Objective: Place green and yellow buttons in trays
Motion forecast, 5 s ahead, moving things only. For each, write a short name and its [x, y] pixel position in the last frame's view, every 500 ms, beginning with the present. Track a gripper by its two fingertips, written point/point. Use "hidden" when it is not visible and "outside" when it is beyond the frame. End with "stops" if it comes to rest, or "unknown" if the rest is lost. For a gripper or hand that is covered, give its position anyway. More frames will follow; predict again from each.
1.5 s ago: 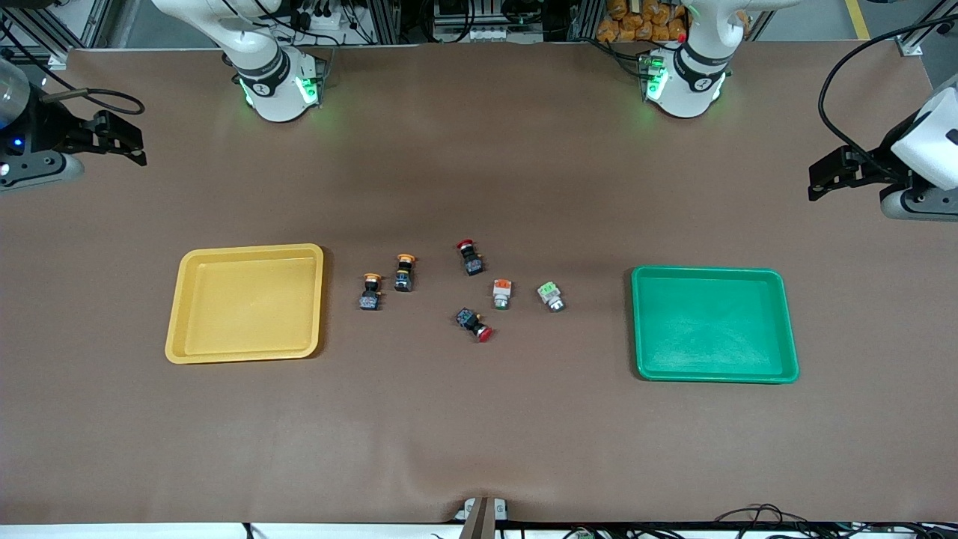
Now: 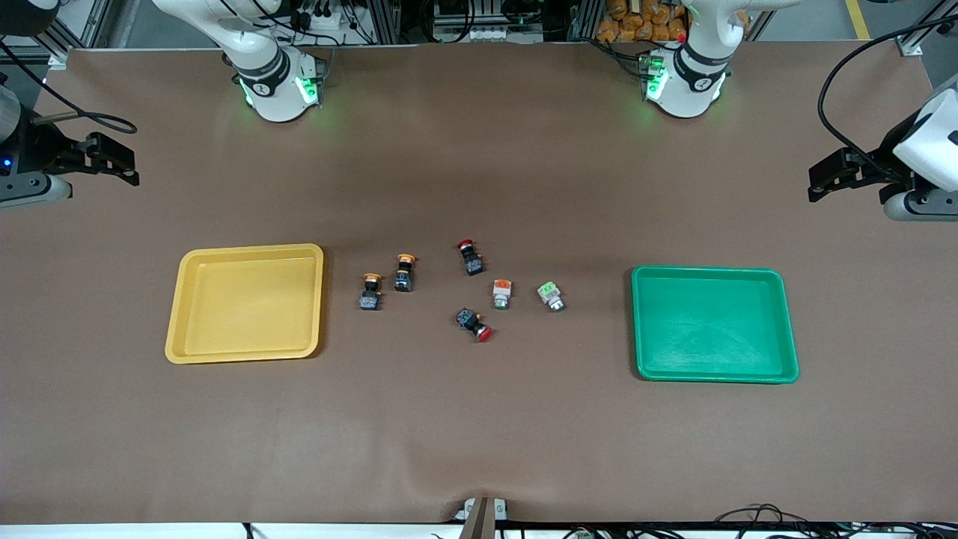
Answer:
robot's left gripper: [811, 199]/[876, 200] [811, 200]/[875, 201] [772, 233]/[832, 233] [675, 292]/[726, 284] [617, 314]/[660, 296] [561, 317]/[599, 298] [545, 316]/[578, 295] [534, 320]/[563, 297] [535, 314]/[565, 291] [538, 307]/[563, 288] [547, 308]/[560, 298]
robot's right gripper: [76, 192]/[137, 181] [82, 194]/[142, 182] [83, 194]/[143, 182] [83, 194]/[143, 183] [102, 197]/[160, 186] [211, 188]/[264, 182] [291, 212]/[340, 208] [316, 252]/[360, 250] [327, 285]/[368, 285] [337, 297]/[376, 297] [349, 299]/[387, 298]

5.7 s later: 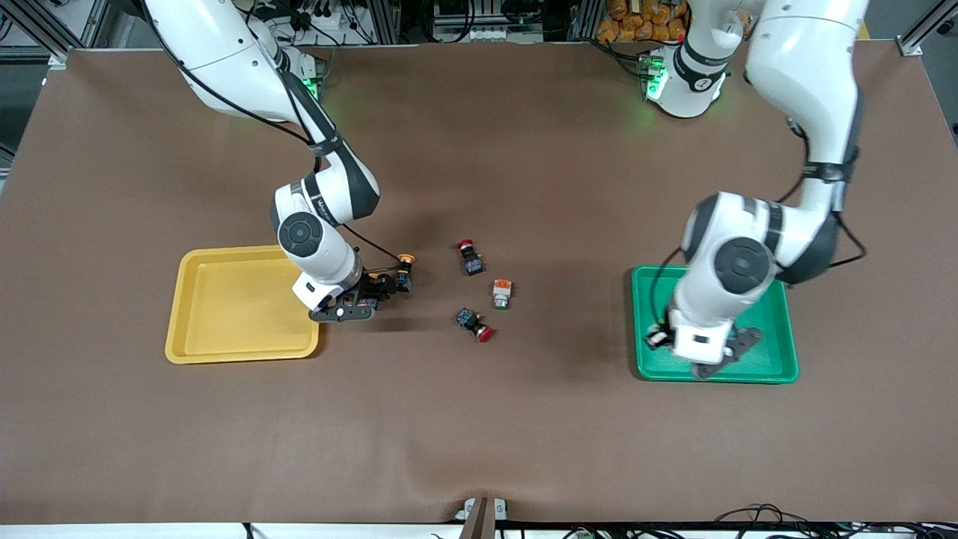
yellow-capped black button: [370, 292] hidden hidden [370, 281] hidden hidden hidden hidden [219, 305] stops
robot's left gripper: [660, 343]/[675, 332] [740, 334]/[757, 326] [734, 329]/[764, 317] [735, 344]/[776, 328] [662, 338]/[707, 328] [564, 308]/[607, 304] [508, 310]/[550, 306] [488, 297]/[527, 293] [484, 295]/[522, 292] [493, 296]/[511, 295] [499, 306]/[516, 304]
robot's right gripper: [348, 297]/[386, 295] [365, 295]/[386, 293] [366, 295]/[384, 293] [348, 278]/[367, 277] [283, 292]/[301, 288] [212, 296]/[230, 289] [209, 306]/[227, 299] [217, 310]/[234, 302] [208, 316]/[234, 303] [204, 308]/[238, 291] [219, 287]/[256, 275]

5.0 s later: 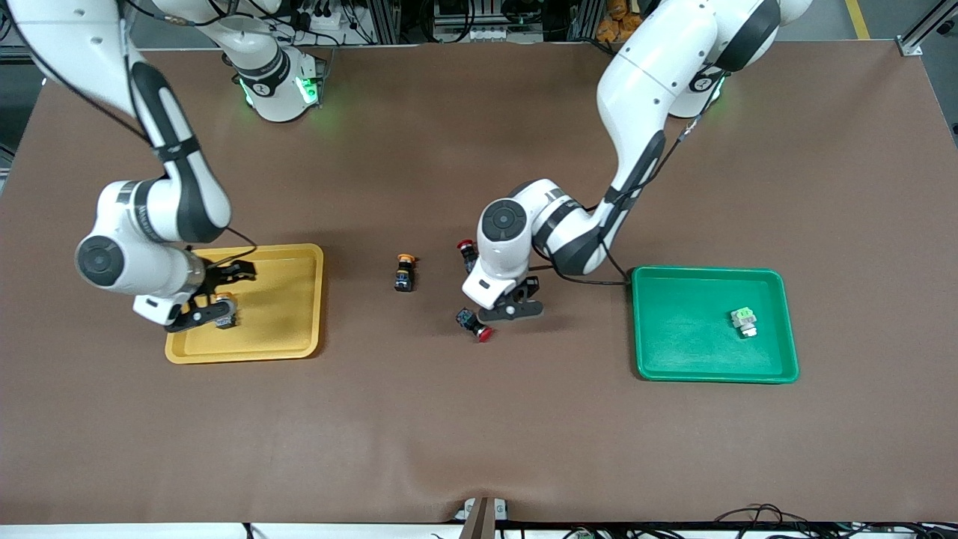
yellow-capped black button: [404, 273] [404, 273] [404, 273] [404, 273] [404, 273] [404, 273] [404, 266] [336, 271] [266, 282] [251, 294] [258, 305]
robot's left gripper: [497, 304]/[514, 302] [598, 361]/[615, 353] [682, 344]/[700, 336] [688, 333]/[719, 322] [709, 322]/[756, 319] [732, 291]/[784, 290] [776, 237]/[836, 234] [794, 204]/[858, 201] [797, 205]/[860, 202] [810, 205]/[874, 199] [818, 205]/[881, 198]
robot's right gripper: [215, 289]/[252, 276] [309, 267]/[346, 262] [368, 260]/[405, 259] [382, 266]/[417, 267] [387, 270]/[417, 271] [408, 268]/[421, 269] [403, 263]/[417, 264] [354, 255]/[368, 254] [244, 275]/[258, 271] [245, 293]/[259, 289] [256, 306]/[269, 302]

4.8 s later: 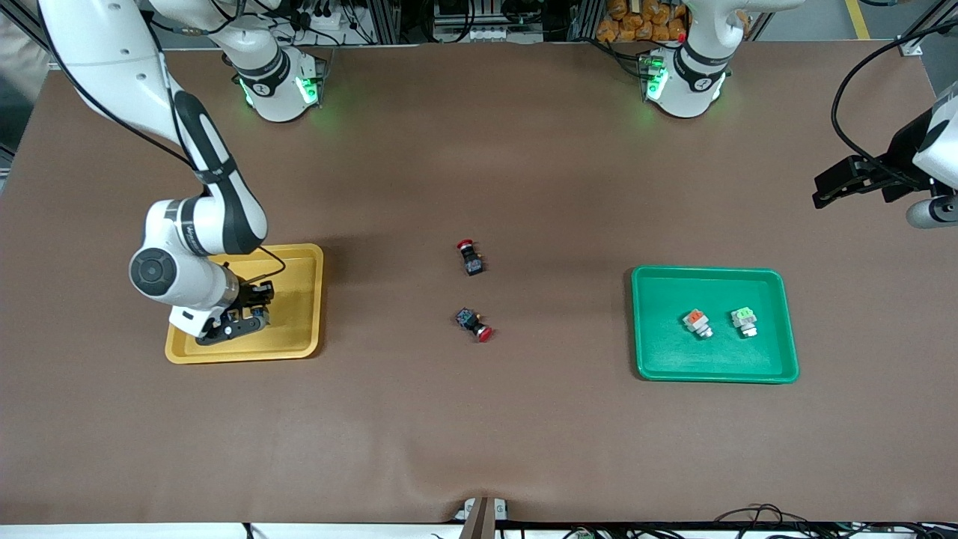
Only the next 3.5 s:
robot's left gripper: [817, 205]/[880, 198] [819, 205]/[883, 199] [814, 200]/[878, 196] [797, 190]/[862, 189] [800, 189]/[866, 190] [804, 189]/[870, 191] stops
robot's right gripper: [252, 304]/[266, 300] [253, 308]/[270, 302] [236, 308]/[273, 294] [211, 296]/[252, 280] [144, 287]/[191, 270] [105, 267]/[157, 248] [95, 238]/[150, 221] [93, 203]/[149, 188]

